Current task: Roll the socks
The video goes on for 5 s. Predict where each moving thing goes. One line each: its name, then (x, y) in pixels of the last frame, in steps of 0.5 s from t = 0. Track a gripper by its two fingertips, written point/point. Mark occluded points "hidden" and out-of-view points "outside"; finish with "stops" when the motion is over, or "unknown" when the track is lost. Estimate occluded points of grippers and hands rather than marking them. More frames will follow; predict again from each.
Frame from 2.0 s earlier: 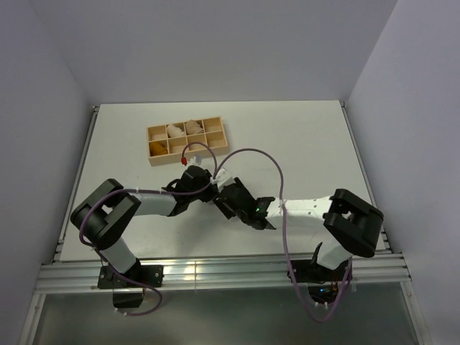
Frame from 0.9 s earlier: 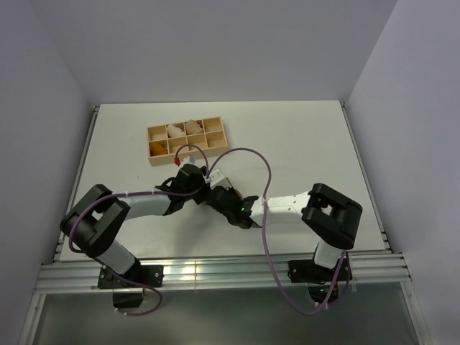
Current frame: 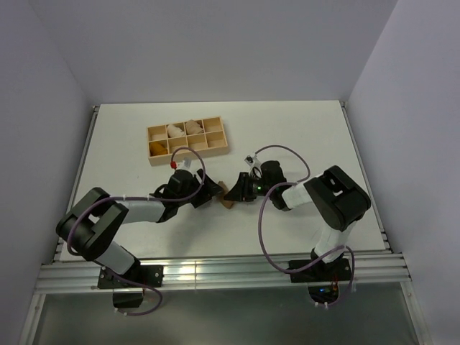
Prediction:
robot's left gripper: (211, 197)/(223, 189) (213, 197)/(224, 189) (215, 195)/(222, 189) (220, 193)/(224, 190) (221, 192)/(225, 190) (221, 192)/(225, 190) (221, 193)/(225, 190) (220, 194)/(225, 191) (216, 195)/(226, 190) (191, 184)/(205, 173) (175, 166)/(187, 156)
robot's right gripper: (225, 198)/(228, 198) (224, 200)/(226, 200) (223, 200)/(226, 200) (227, 200)/(234, 199) (223, 201)/(238, 191) (224, 211)/(238, 198) (219, 207)/(233, 195) (221, 205)/(230, 198) (222, 204)/(229, 199) (222, 203)/(228, 198) (228, 200)/(235, 196)

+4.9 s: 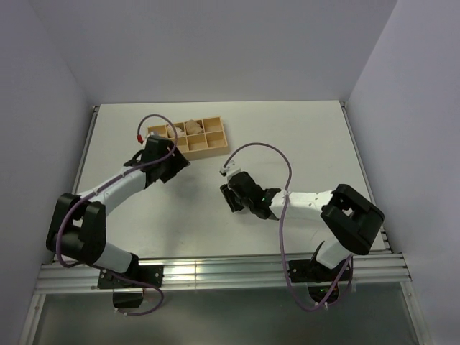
brown rolled sock: hidden (227, 189) (227, 163) (217, 133) (213, 129) (215, 135) (216, 140) (216, 139) (214, 143) (214, 147) (212, 147)
robot's left gripper: (175, 173)/(188, 163) (169, 151)/(180, 144) (164, 146)/(173, 141) (177, 147)/(186, 143) (185, 149)/(192, 146) (188, 149)/(190, 148) (187, 151)/(189, 151) (187, 152)/(189, 152) stops
robot's right gripper: (228, 201)/(235, 196) (228, 194)/(235, 189) (227, 170)/(234, 166) (216, 138)/(222, 132) (213, 135)/(218, 129) (213, 142)/(218, 136) (215, 147)/(220, 141) (213, 144)/(218, 139) (211, 151)/(217, 146) (213, 155)/(218, 151) (212, 155)/(218, 152)

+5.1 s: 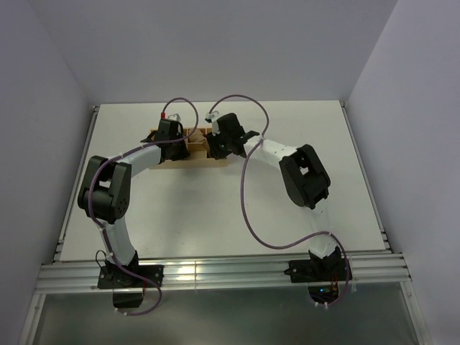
robot's left gripper: (188, 156)/(189, 155) (188, 156)/(189, 155) (188, 156)/(189, 155) (188, 157)/(189, 156) (185, 144)/(195, 138) (199, 150)/(206, 146) (204, 149)/(211, 145) stops
robot's right gripper: (212, 155)/(218, 151) (214, 156)/(220, 152) (214, 156)/(220, 153) (214, 156)/(220, 152) (213, 157)/(220, 153) (213, 157)/(219, 153) (213, 155)/(222, 151) (215, 154)/(226, 148) (216, 149)/(227, 142) (216, 151)/(225, 146) (222, 149)/(222, 149)

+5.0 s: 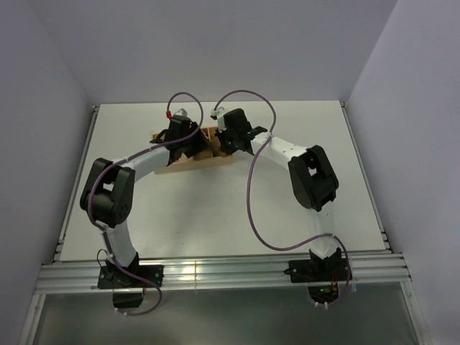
robot's left gripper: (200, 150)/(210, 144) (178, 152)/(188, 144) (179, 160)/(188, 154) (180, 156)/(188, 150) (179, 151)/(188, 146) (186, 151)/(194, 148) (191, 151)/(193, 150) (192, 151)/(193, 150) (192, 151)/(194, 150) (193, 151)/(194, 151) (193, 155)/(194, 155)
robot's right gripper: (222, 149)/(222, 149) (221, 151)/(221, 151) (220, 152)/(223, 150) (216, 142)/(222, 139) (210, 130)/(215, 127) (211, 137)/(215, 134) (213, 140)/(215, 139) (213, 143)/(214, 143) (213, 145)/(214, 144) (214, 147)/(215, 146) (214, 153)/(216, 152)

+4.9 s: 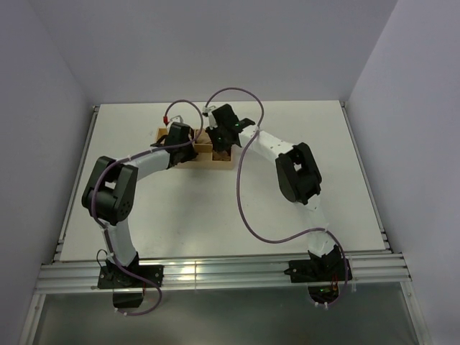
robot's right gripper: (215, 152)/(216, 151) (213, 156)/(215, 155) (214, 158)/(217, 157) (213, 161)/(218, 159) (218, 166)/(222, 163) (224, 148)/(229, 146) (218, 151)/(223, 149) (212, 151)/(217, 149) (213, 153)/(217, 152) (213, 157)/(218, 156) (214, 162)/(219, 160)

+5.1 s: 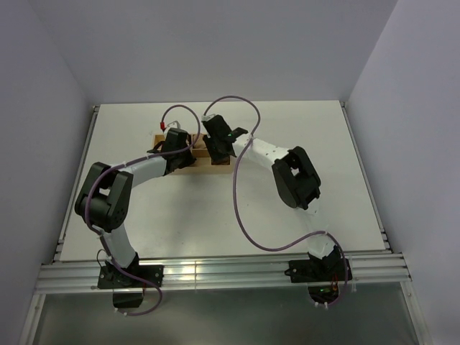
robot's right gripper: (214, 162)/(219, 160) (213, 162)/(219, 160) (214, 166)/(220, 163) (219, 158)/(224, 156) (214, 145)/(219, 143) (214, 153)/(214, 153) (213, 156)/(213, 156) (213, 156)/(213, 156) (213, 157)/(213, 157) (212, 161)/(212, 161) (211, 163)/(214, 162)

